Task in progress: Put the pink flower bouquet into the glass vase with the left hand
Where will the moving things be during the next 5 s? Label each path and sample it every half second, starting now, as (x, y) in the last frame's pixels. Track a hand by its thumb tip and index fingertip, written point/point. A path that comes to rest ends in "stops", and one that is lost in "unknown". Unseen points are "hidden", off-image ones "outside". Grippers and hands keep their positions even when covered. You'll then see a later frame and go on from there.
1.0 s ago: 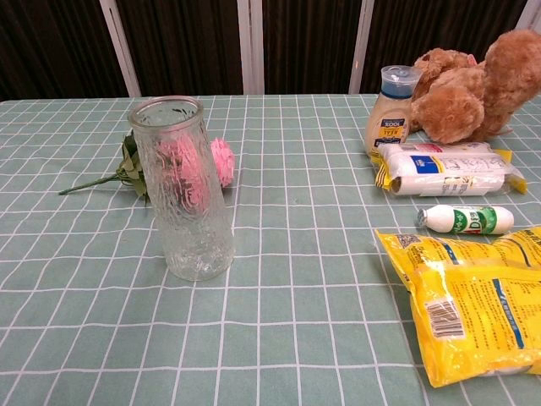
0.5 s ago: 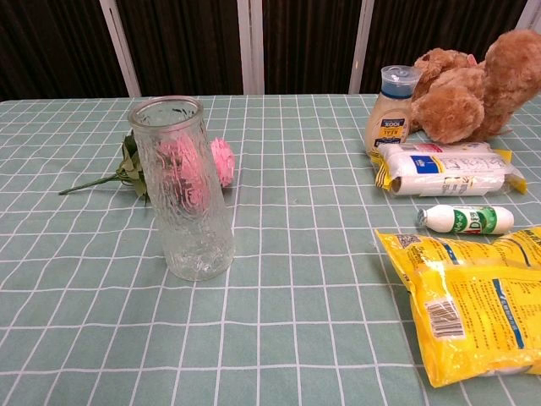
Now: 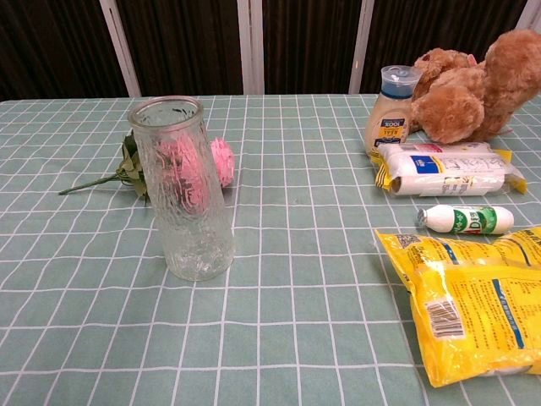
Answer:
pink flower bouquet: (162, 171) (162, 171) (162, 171) (163, 172) (163, 173) (161, 176) (157, 154) (135, 86) (56, 21) (129, 10) (147, 26)
left robot hand: outside (35, 188)/(74, 111) (104, 202)/(140, 126) (156, 200)/(181, 129) (152, 203)/(176, 144) (157, 191)/(171, 154) (151, 174)/(166, 135) (123, 110)/(135, 72) outside outside outside

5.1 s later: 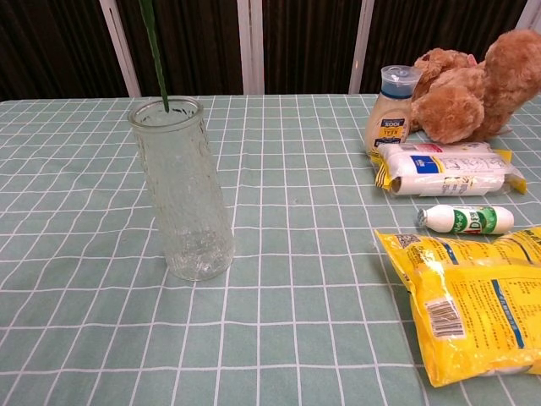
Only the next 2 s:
pink flower bouquet: (150, 30) (155, 39) (184, 58) (142, 65) (114, 68)
left robot hand: outside outside (184, 58)/(173, 30) (96, 74)/(95, 38) outside

